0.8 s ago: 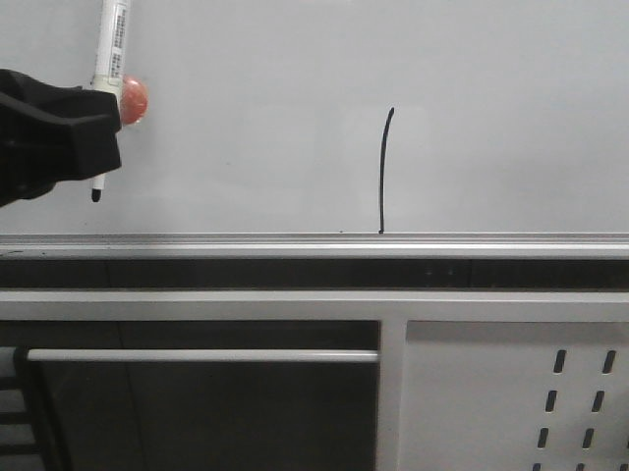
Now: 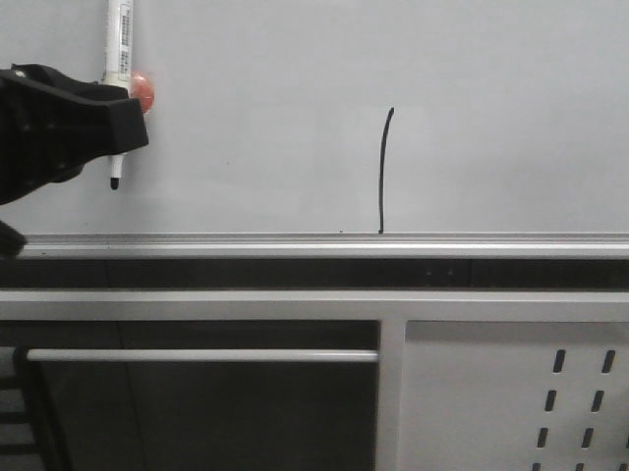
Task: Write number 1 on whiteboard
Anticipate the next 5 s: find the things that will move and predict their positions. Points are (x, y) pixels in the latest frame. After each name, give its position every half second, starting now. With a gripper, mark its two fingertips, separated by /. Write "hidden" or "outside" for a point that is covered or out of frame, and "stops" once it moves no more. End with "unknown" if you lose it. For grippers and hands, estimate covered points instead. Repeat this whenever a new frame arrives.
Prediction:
black robot gripper: (141, 123)/(124, 108) (146, 127)/(127, 113) (152, 132)/(129, 118) (156, 136)/(132, 123) (155, 137)/(130, 123) (147, 138)/(123, 123) (146, 134)/(119, 120) (90, 100)/(57, 104) outside outside outside

